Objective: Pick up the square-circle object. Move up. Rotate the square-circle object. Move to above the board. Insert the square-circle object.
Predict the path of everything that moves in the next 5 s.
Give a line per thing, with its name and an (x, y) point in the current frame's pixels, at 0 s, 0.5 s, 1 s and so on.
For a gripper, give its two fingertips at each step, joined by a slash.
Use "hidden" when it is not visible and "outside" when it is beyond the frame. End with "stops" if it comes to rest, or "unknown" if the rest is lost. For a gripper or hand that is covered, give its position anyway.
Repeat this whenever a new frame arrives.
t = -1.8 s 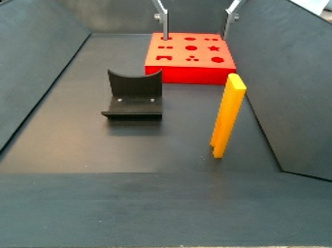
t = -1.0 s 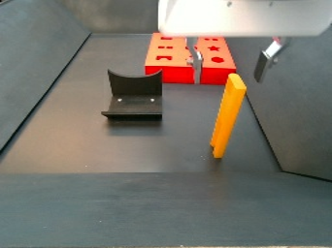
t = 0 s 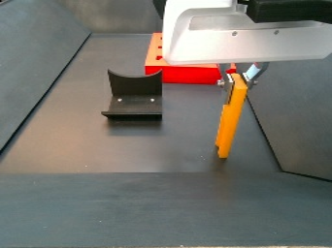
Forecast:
yellow two-pronged square-circle peg: (231, 115) (234, 115) (235, 101) (236, 86) (231, 61) (220, 32) (214, 33) (211, 51) (208, 68) (207, 72) (207, 72)
gripper: (216, 101)/(248, 100) (222, 101)/(246, 99) (223, 103)/(247, 101) (228, 80)/(254, 79) (219, 37)/(244, 36) (208, 3)/(231, 2) outside (203, 29)/(223, 29) (199, 57)/(217, 57) (198, 57)/(216, 57) (191, 58)/(224, 57)

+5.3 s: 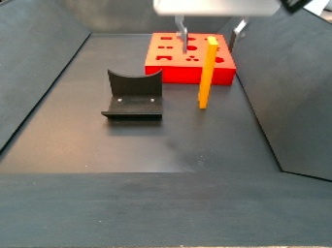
yellow two-pronged square-circle peg: (208, 72) (208, 72) (208, 72) (208, 72) (208, 72) (208, 72) (208, 72) (208, 71) (206, 60) (208, 35) (204, 11)
gripper: (187, 50)/(228, 50) (192, 23)/(237, 25) (192, 24)/(237, 31) (196, 22)/(235, 33) (201, 20)/(229, 35) (207, 20)/(222, 36) (210, 27)/(219, 44) (206, 53)/(213, 72) (206, 45)/(209, 53) (210, 13)/(214, 19) outside

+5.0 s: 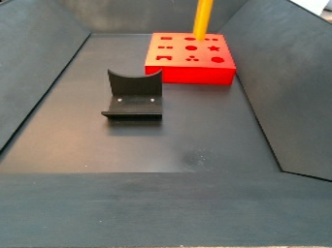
yellow two-pronged square-circle peg: (204, 11) (191, 2) hidden hidden hidden hidden (196, 3) (208, 7) (213, 10) (214, 12) (216, 14)
gripper: outside outside outside outside outside outside outside outside outside outside/(221, 1) (211, 0)/(223, 1)

